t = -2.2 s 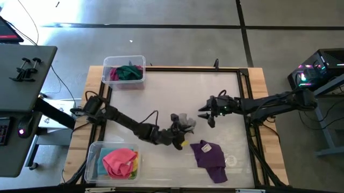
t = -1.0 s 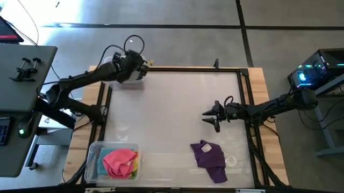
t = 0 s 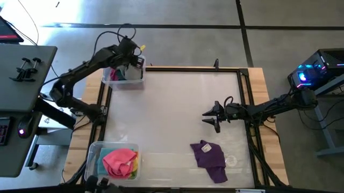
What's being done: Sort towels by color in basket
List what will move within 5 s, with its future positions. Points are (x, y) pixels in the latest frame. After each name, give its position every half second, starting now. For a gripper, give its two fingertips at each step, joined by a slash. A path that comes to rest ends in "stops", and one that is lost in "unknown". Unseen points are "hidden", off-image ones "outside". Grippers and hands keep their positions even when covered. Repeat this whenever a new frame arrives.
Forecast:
purple towel: (211, 160) (211, 160) (211, 160) (211, 160) (208, 157) (199, 137) (192, 130) (189, 132) (187, 133) (176, 116) (147, 72)
robot's left gripper: (129, 56)/(135, 58) (137, 66)/(139, 66) (142, 68)/(142, 68) (163, 75)/(163, 76) (191, 123)/(191, 123) (198, 131)/(198, 132) (196, 124)/(197, 130) (194, 122)/(195, 129) (193, 128)/(193, 131) (182, 121)/(182, 122) (142, 60)/(143, 61)
robot's right gripper: (202, 121)/(202, 116) (201, 120)/(202, 115) (201, 120)/(202, 115) (209, 142)/(206, 137) (216, 149)/(214, 145) (206, 129)/(206, 127) (199, 123)/(199, 122) (196, 127)/(196, 127) (195, 129)/(195, 129) (200, 125)/(200, 122) (203, 128)/(202, 125)

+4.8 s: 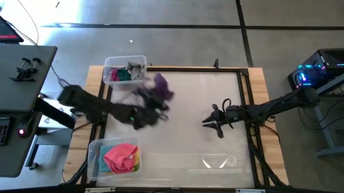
purple towel: (161, 90) (128, 48) (126, 69) (126, 71) stops
robot's left gripper: (160, 85)/(161, 86) (124, 40)/(125, 40) (122, 61)/(122, 61) (124, 72)/(127, 72) (120, 68)/(127, 69) (125, 74)/(125, 74) (121, 68)/(122, 68) (122, 68)/(123, 68) (133, 71)/(137, 73) (158, 90)/(161, 93) (183, 112)/(186, 116)
robot's right gripper: (203, 126)/(202, 123) (203, 126)/(202, 123) (203, 126)/(203, 123) (203, 126)/(203, 123) (203, 123)/(203, 120) (203, 122)/(203, 119) (203, 121)/(203, 118) (203, 121)/(203, 118) (202, 120)/(203, 117) (202, 120)/(202, 117) (213, 120)/(212, 117)

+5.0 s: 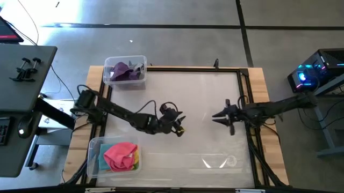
robot's left gripper: (183, 112)/(186, 116) (176, 109)/(178, 111) (166, 109)/(166, 109) (168, 112)/(168, 112) (141, 99)/(141, 99) (137, 100)/(137, 100) (138, 106)/(138, 106) (135, 108)/(135, 108) stops
robot's right gripper: (213, 120)/(212, 117) (226, 127)/(225, 123) (226, 122)/(225, 120) (219, 120)/(219, 120) (219, 123)/(219, 123) (217, 113)/(217, 113) stops

